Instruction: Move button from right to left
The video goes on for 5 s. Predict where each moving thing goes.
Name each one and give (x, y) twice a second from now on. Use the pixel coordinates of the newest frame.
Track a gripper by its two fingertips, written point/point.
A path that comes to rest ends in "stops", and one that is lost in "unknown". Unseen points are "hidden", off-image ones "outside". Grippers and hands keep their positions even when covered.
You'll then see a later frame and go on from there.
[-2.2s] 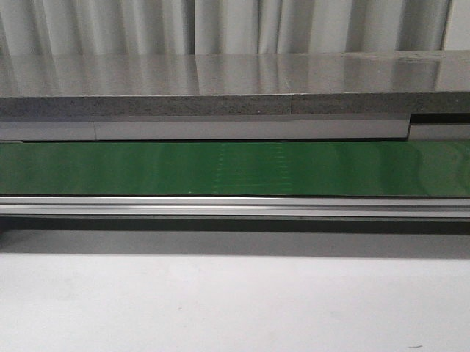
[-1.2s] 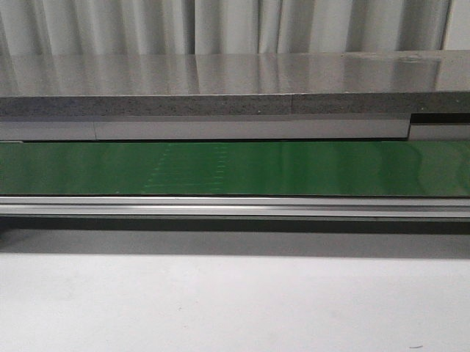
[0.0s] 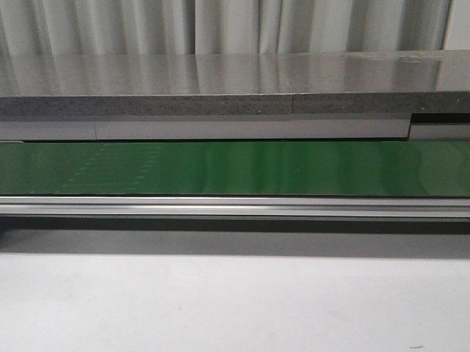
yellow push button switch: hidden hidden hidden hidden hidden hidden hidden hidden hidden (454, 153) (425, 155)

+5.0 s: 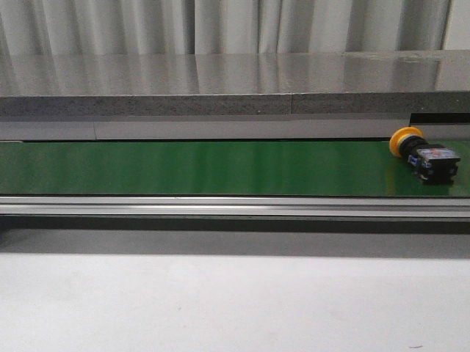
yellow push button switch: (425, 155) (390, 155) (356, 155) (322, 155) (289, 155) (256, 155) (223, 155) (191, 155) (159, 155) (127, 155) (109, 155)
gripper: outside outside outside outside outside outside outside outside (54, 122)/(128, 117) (78, 155)/(145, 153) (93, 163)/(126, 161)

